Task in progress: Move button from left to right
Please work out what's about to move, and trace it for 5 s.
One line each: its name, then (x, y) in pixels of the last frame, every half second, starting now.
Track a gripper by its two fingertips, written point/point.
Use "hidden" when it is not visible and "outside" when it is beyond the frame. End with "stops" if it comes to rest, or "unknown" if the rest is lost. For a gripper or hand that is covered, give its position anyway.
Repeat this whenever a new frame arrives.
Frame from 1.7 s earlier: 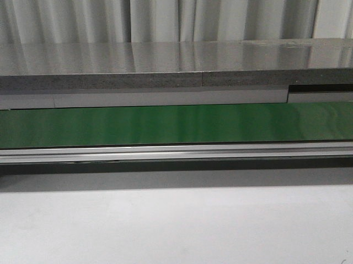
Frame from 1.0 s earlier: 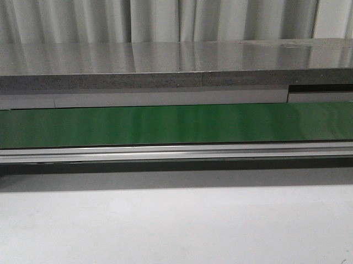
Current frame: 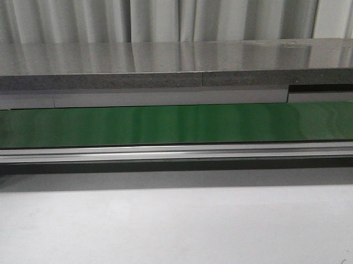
black push button with yellow cap: hidden hidden hidden (10, 118) (24, 118) (47, 118) (71, 118) (96, 117) (121, 117) (145, 116) (169, 116)

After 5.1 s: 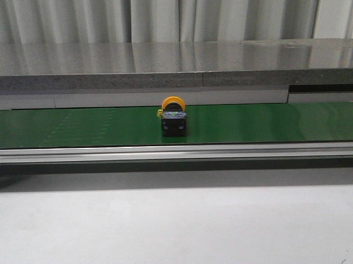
black push button with yellow cap: (173, 116) (193, 115) (215, 114) (238, 114) (261, 113) (275, 113) hidden hidden hidden hidden hidden
robot's right gripper: outside outside outside (271, 81)/(308, 81) (257, 104)/(291, 103) (258, 120)/(287, 118) (263, 118)/(284, 117) outside outside outside outside

